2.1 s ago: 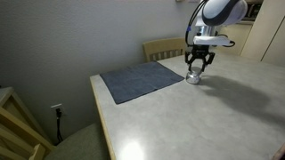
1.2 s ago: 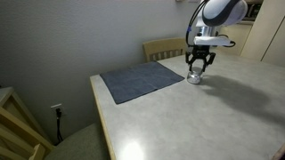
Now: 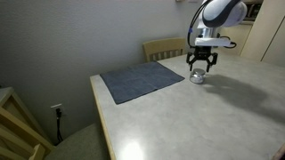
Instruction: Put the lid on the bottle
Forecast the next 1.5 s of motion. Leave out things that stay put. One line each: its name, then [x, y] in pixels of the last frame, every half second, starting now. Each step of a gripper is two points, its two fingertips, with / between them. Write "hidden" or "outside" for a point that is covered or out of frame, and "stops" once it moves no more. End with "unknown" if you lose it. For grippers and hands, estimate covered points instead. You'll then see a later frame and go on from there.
gripper: [206, 72]/[192, 71] [204, 70]/[187, 69] [204, 64]/[186, 61] [205, 62]/[186, 59]

